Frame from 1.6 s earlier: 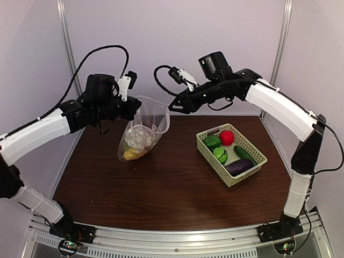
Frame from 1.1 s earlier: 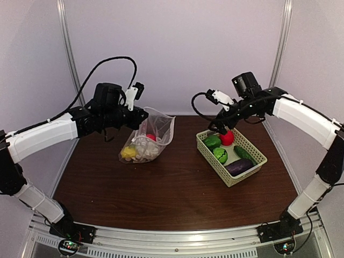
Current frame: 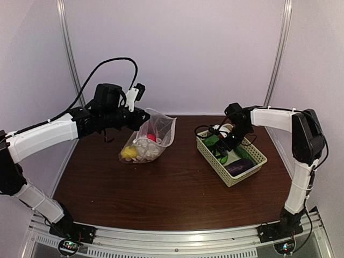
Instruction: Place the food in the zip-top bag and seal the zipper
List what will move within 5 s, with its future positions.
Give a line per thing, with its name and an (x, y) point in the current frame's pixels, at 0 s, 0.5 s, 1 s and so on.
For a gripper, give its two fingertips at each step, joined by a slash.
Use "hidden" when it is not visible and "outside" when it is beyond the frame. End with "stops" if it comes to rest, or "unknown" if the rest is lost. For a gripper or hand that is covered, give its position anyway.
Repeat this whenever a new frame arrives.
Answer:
small striped watermelon: (220, 156) (221, 156) (221, 157) (221, 157) (221, 157) (222, 149) (212, 129) (183, 124) (162, 124) (161, 129) (164, 143)
yellow toy food: (129, 153) (129, 153) (129, 153) (130, 153) (130, 153) (130, 153) (130, 153) (130, 153) (133, 156) (136, 161) (135, 161)
white cauliflower: (146, 149) (146, 149) (146, 149) (146, 149) (146, 149) (146, 149) (146, 149) (147, 150) (151, 152) (154, 155) (153, 157)
red spotted mushroom: (150, 140) (151, 140) (151, 140) (151, 140) (151, 140) (151, 140) (151, 140) (152, 141) (154, 142) (158, 146) hidden
robot's right gripper: (214, 157)/(225, 149) (215, 158)/(225, 152) (220, 144)/(230, 136) (218, 156)/(228, 149) (216, 161)/(226, 154) (218, 158)/(226, 152) (219, 133)/(226, 124) (177, 127)/(180, 113) (162, 132)/(168, 118) (161, 136)/(170, 119) (173, 141)/(173, 121)

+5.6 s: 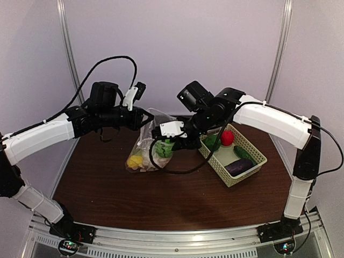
clear zip-top bag: (152, 142) (152, 129) (146, 129) (141, 129) (143, 132) (147, 134) stops
small striped watermelon: (164, 148) (163, 126) (157, 132) (150, 136) (150, 140) (155, 143) stops
yellow toy food: (135, 161) (140, 156) (134, 154) (125, 145) (124, 141) (128, 145) stops
white cauliflower: (152, 157) (153, 144) (145, 143) (136, 141) (136, 141) (139, 144) stops
red spotted mushroom: hidden (168, 146) hidden (142, 128) (146, 132) (150, 135) stops
robot's left gripper: (153, 117)/(153, 117) (139, 95)/(139, 94) (141, 104)/(141, 104) (142, 112)/(142, 112) (146, 112)/(146, 112) (149, 114)/(149, 114) (149, 114)/(149, 114) (149, 114)/(149, 114) (149, 114)/(150, 114) stops
robot's right gripper: (173, 150)/(172, 142) (165, 105)/(165, 105) (166, 112)/(166, 112) (168, 132)/(169, 116) (213, 122)/(220, 111) (212, 141)/(221, 130) (214, 141)/(225, 130) (220, 138)/(229, 130) (221, 143)/(231, 134) (220, 143)/(229, 134) (223, 139)/(231, 132)

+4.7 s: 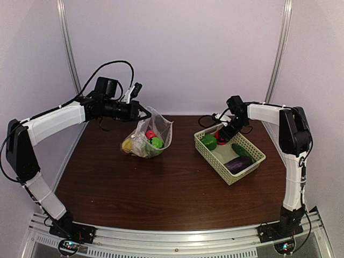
clear zip-top bag: (148, 135) (149, 135) (149, 136) (149, 136) (149, 136) (149, 136) (148, 136) (147, 135) (152, 142) (155, 143) (138, 133)
small striped watermelon: (155, 144) (155, 145) (155, 146) (155, 146) (155, 148) (154, 149) hidden (157, 149) (162, 144) (164, 141) (146, 133)
red tomato: (222, 137) (217, 131) (201, 117) (161, 128) (160, 138) (159, 146) (159, 147) (156, 142) (157, 133) (156, 141) (146, 146)
yellow toy food: (128, 145) (128, 145) (128, 145) (128, 145) (129, 145) (129, 146) (129, 146) (132, 152) (142, 171) (149, 167) (119, 146)
white cauliflower: (139, 144) (139, 144) (140, 145) (140, 145) (140, 146) (140, 147) (141, 148) (142, 150) (151, 159) (155, 157) (131, 144)
red spotted mushroom: (150, 135) (150, 135) (150, 136) (150, 136) (151, 137) (152, 137) (152, 137) hidden (170, 159) (181, 157) hidden
robot's left gripper: (151, 116)/(151, 116) (151, 117)/(152, 116) (152, 118)/(153, 118) (153, 119)/(153, 119) (152, 118)/(153, 118) (152, 117)/(152, 117) (152, 117)/(152, 117) (150, 116)/(151, 116) (141, 112)/(142, 112) (143, 112)/(143, 112) (143, 109)/(143, 109)
robot's right gripper: (220, 141)/(228, 133) (227, 127)/(236, 119) (199, 124)/(204, 111) (164, 137)/(166, 121) (159, 138)/(164, 119) (162, 145)/(163, 125) (166, 160)/(161, 142) (162, 146)/(162, 146) (159, 112)/(159, 112) (158, 127)/(158, 127) (169, 136)/(168, 113)

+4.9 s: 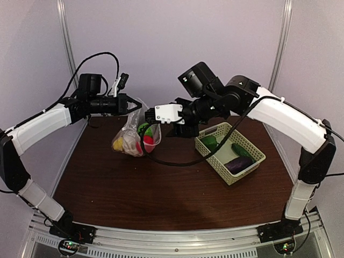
clear zip-top bag: (137, 132) (145, 138) (145, 138) stops
small striped watermelon: (145, 132) (147, 137) (147, 137) (147, 137) (147, 137) (147, 137) (148, 138) stops
red tomato: (145, 145) (148, 152) (148, 152) (148, 152) (148, 152) (148, 152) (149, 152) stops
green bell pepper: (209, 143) (209, 143) (209, 143) (208, 143) (207, 144) (208, 144) (214, 134) (191, 124) (167, 133) (159, 134) (158, 142)
yellow toy food: (119, 144) (121, 153) stops
white cauliflower: (130, 143) (133, 150) stops
robot's left gripper: (141, 106)/(141, 106) (147, 117)/(147, 117) (147, 118)/(147, 117) (148, 118)/(148, 118) (148, 118)/(148, 118) (148, 118)/(148, 118) (149, 119)/(149, 119) (152, 120)/(152, 120) stops
robot's right gripper: (168, 136)/(166, 120) (197, 120)/(204, 103) (210, 135)/(218, 127) (208, 145)/(214, 135) (210, 152)/(214, 143) (208, 149)/(212, 142) (215, 141)/(219, 134) (195, 129)/(197, 116) (170, 140)/(172, 123) (163, 138)/(168, 116) (165, 148)/(165, 127)

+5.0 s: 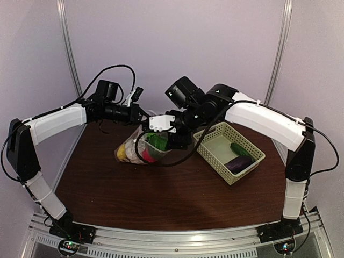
clear zip-top bag: (147, 140) (147, 140) (146, 140) (147, 136) (150, 142) (154, 142) stops
small striped watermelon: (150, 138) (150, 138) hidden hidden (157, 137) (159, 141) stops
red tomato: (150, 154) (150, 154) (149, 149) (150, 146) (154, 155) (154, 159) stops
green bell pepper: (157, 143) (158, 147) (158, 135) (157, 132) (161, 141) (165, 146) stops
green cucumber: (242, 153) (242, 153) (242, 153) (242, 153) (242, 153) (242, 153) (242, 153) (242, 153) (242, 152) (241, 136) (214, 100)
yellow toy food: (123, 153) (123, 153) (128, 160) (131, 159) (131, 155) stops
white cauliflower: (135, 150) (135, 150) (137, 151) (139, 150) (141, 154) stops
robot's left gripper: (152, 120)/(152, 120) (152, 120)/(152, 120) (151, 120)/(152, 120) (143, 110)/(143, 110) (151, 118)/(151, 118) (155, 125)/(155, 124) (155, 125)/(155, 125) stops
robot's right gripper: (166, 149)/(165, 129) (168, 158)/(165, 142) (162, 137)/(162, 137) (159, 125)/(159, 125) (168, 139)/(168, 123) (208, 120)/(215, 104) (232, 140)/(238, 132) (235, 150)/(240, 145) (236, 157)/(243, 152) (235, 138)/(240, 134) (209, 100)/(212, 95)

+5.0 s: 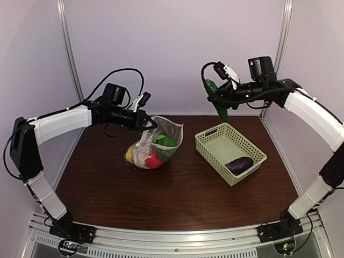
clear zip-top bag: (155, 142) (156, 143) (154, 142) (152, 142) (151, 142) (151, 140) (160, 130) (165, 130) (164, 145) (162, 142) (160, 138)
small striped watermelon: (160, 141) (161, 142) (159, 142) hidden hidden hidden (170, 134) (173, 136) (168, 142) (171, 142) (174, 140)
red tomato: (154, 159) (154, 160) (154, 159) (154, 159) (154, 160) (154, 157) (158, 145) (161, 148) (163, 163) (161, 161) (156, 157)
green bell pepper: (166, 147) (166, 148) (164, 146) (162, 146) (161, 147) (159, 146) (164, 131) (169, 136) (171, 151) (168, 150) (163, 144)
green cucumber: (217, 100) (168, 105) (150, 115) (150, 133) (149, 138) (149, 137) (153, 128) (159, 129) (158, 149) (155, 147) (151, 141)
white cauliflower: (141, 155) (141, 156) (141, 155) (142, 157) (142, 157) (143, 156) (148, 149) (152, 146) (152, 159) (158, 159) (168, 157)
red spotted mushroom: hidden hidden (153, 141) hidden hidden hidden (176, 148) (180, 148) (180, 155) stops
robot's left gripper: (157, 126)/(157, 126) (158, 127)/(159, 127) (155, 122)/(155, 122) (151, 118)/(151, 118) (150, 117)/(150, 117) (150, 117)/(150, 117) (154, 101)/(154, 101) (159, 89)/(160, 89) (163, 120)/(163, 120) (165, 116)/(165, 116) (157, 110)/(157, 110)
robot's right gripper: (209, 100)/(212, 95) (161, 106)/(162, 100) (143, 119)/(142, 111) (144, 133)/(142, 119) (163, 152)/(158, 131) (160, 155)/(158, 148) (156, 122)/(156, 122) (163, 126)/(163, 126) (176, 134)/(176, 116) (228, 147)/(230, 133) (238, 158)/(238, 144)

